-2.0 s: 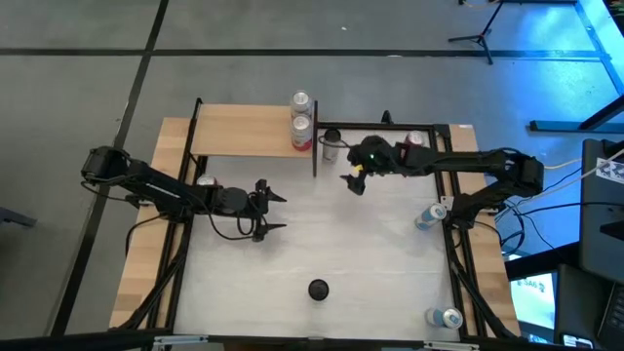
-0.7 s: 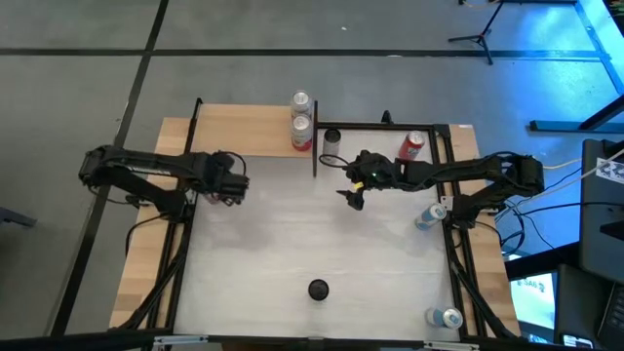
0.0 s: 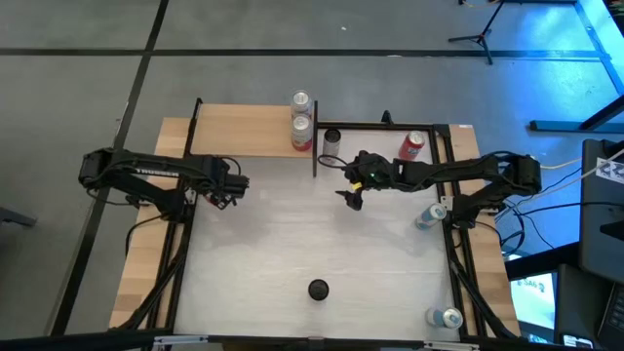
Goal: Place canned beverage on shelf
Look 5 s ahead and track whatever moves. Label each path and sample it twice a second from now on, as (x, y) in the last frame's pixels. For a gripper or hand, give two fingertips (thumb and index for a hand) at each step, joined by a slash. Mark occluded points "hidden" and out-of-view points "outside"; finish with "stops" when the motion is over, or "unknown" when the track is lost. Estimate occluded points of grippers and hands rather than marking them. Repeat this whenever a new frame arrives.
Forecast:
red soda can: (210, 190) (210, 190) (214, 189) (239, 172) (265, 155) (273, 129) (277, 121) (281, 118) stops
human hand: outside outside outside outside outside outside (210, 346)/(211, 329) (215, 341)/(216, 320) (216, 337)/(216, 317) (217, 332)/(216, 314) (217, 333)/(216, 311)
robot's left gripper: (194, 178)/(211, 192) (205, 183)/(219, 199) (219, 188)/(227, 202) (237, 180)/(243, 197) (250, 150)/(256, 167) (262, 117)/(266, 134) (268, 112)/(272, 127) (273, 108)/(276, 124) (274, 106)/(278, 123) (273, 102)/(277, 123) (261, 90)/(267, 113)

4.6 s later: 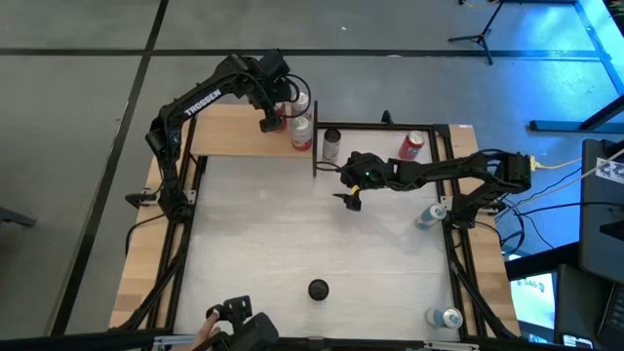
red soda can: (411, 146) (411, 146) (411, 146) (411, 146) (411, 146) (411, 146) hidden (411, 146) (411, 146) (411, 147) (400, 153)
robot's left gripper: (272, 101)/(277, 123) (262, 90)/(267, 113) (271, 96)/(273, 119) (270, 93)/(272, 117) (269, 92)/(273, 118) (265, 143)/(266, 169) (268, 182)/(270, 206) (273, 189)/(274, 213) stops
robot's right gripper: (334, 194)/(336, 172) (334, 194)/(336, 172) (334, 194)/(336, 172) (334, 194)/(336, 172) (338, 196)/(340, 174) (376, 185)/(385, 163) (397, 156)/(414, 139) (405, 141)/(425, 130) (405, 142)/(424, 133) (404, 147)/(421, 139) (399, 155)/(412, 147)

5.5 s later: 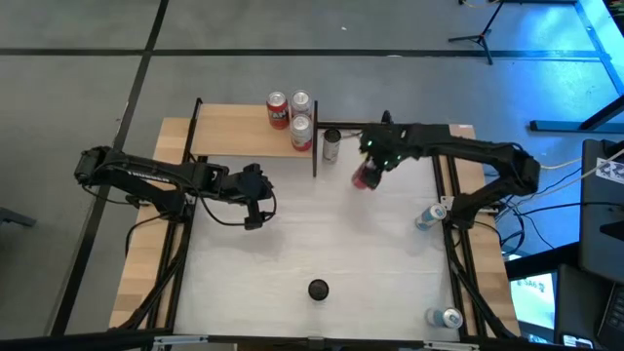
red soda can: (365, 175) (333, 200) (326, 209) (325, 208) stops
robot's left gripper: (274, 188)/(276, 213) (276, 188)/(278, 212) (278, 194)/(279, 218) (280, 194)/(281, 218) (288, 198)/(289, 222) (309, 228)/(308, 249) (323, 228)/(322, 246) (319, 215)/(322, 233) (313, 210)/(318, 227) (313, 219)/(316, 237) (317, 218)/(319, 237)
robot's right gripper: (364, 176)/(374, 164) (337, 202)/(342, 186) (329, 212)/(333, 195) (324, 215)/(327, 194) (341, 204)/(345, 182) (345, 196)/(353, 176) (332, 196)/(340, 175) (334, 202)/(341, 182) (334, 211)/(340, 191) (340, 200)/(347, 181) (332, 199)/(339, 179)

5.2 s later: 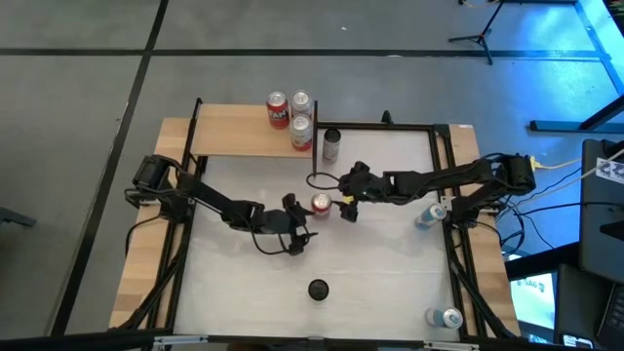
red soda can: (321, 206) (321, 206) (321, 206) (321, 206) (321, 206) (321, 206) (321, 206) (318, 205) (304, 200) (291, 184) (284, 161)
robot's left gripper: (315, 214)/(318, 232) (308, 214)/(309, 233) (311, 197)/(313, 218) (313, 188)/(315, 214) (325, 186)/(326, 211) (325, 187)/(325, 212) (326, 193)/(326, 215) (323, 195)/(323, 211) (309, 188)/(310, 206) (279, 162)/(284, 181) (267, 123)/(275, 140)
robot's right gripper: (333, 203)/(339, 182) (345, 208)/(351, 189) (351, 210)/(359, 190) (351, 210)/(359, 190) (356, 209)/(364, 189) (357, 209)/(366, 189) (357, 210)/(365, 190) (357, 211)/(365, 191) (360, 210)/(369, 189) stops

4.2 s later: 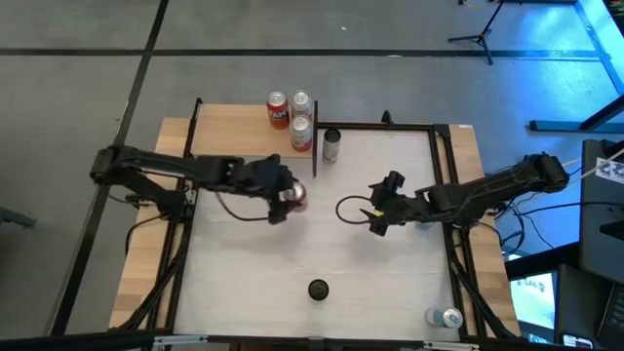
red soda can: (295, 197) (288, 175) (281, 152) (276, 134) stops
robot's left gripper: (299, 183)/(301, 202) (270, 145)/(278, 163) (272, 119)/(278, 135) (276, 118)/(283, 133) (278, 115)/(284, 133) (278, 114)/(284, 132) (274, 105)/(283, 127) (278, 112)/(286, 136) (277, 171)/(283, 196) (280, 188)/(286, 212) (281, 188)/(287, 211)
robot's right gripper: (361, 209)/(369, 188) (361, 209)/(369, 188) (361, 208)/(370, 187) (361, 208)/(370, 187) (361, 208)/(370, 187) (361, 208)/(370, 187) (361, 208)/(370, 187) (357, 210)/(366, 188) (351, 176)/(361, 156) (336, 145)/(345, 127) (328, 141)/(336, 124)

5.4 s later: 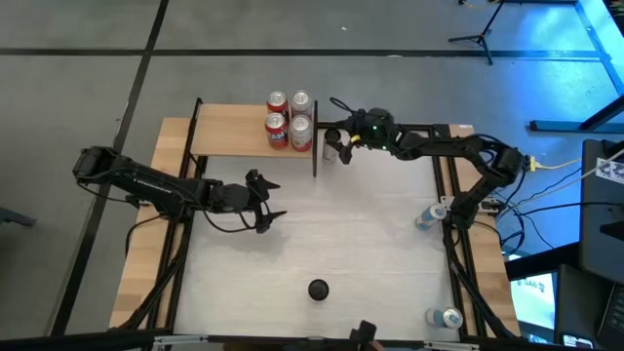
slim silver can with black top: (331, 145) (331, 145) (337, 156) (318, 190) (313, 193) (309, 195) stops
robot's left gripper: (281, 187)/(287, 211) (281, 187)/(287, 211) (281, 187)/(287, 211) (282, 187)/(288, 211) (282, 188)/(288, 212) (288, 193)/(293, 217) (298, 204)/(300, 228) (310, 217)/(307, 241) (309, 205)/(310, 228) (303, 204)/(305, 227) (295, 195)/(301, 218)
robot's right gripper: (326, 141)/(335, 124) (324, 143)/(331, 128) (330, 156)/(335, 143) (311, 191)/(314, 176) (301, 194)/(304, 180) (298, 198)/(302, 178) (327, 189)/(333, 167) (321, 184)/(329, 163) (316, 188)/(323, 168) (317, 196)/(323, 175) (320, 199)/(325, 177)

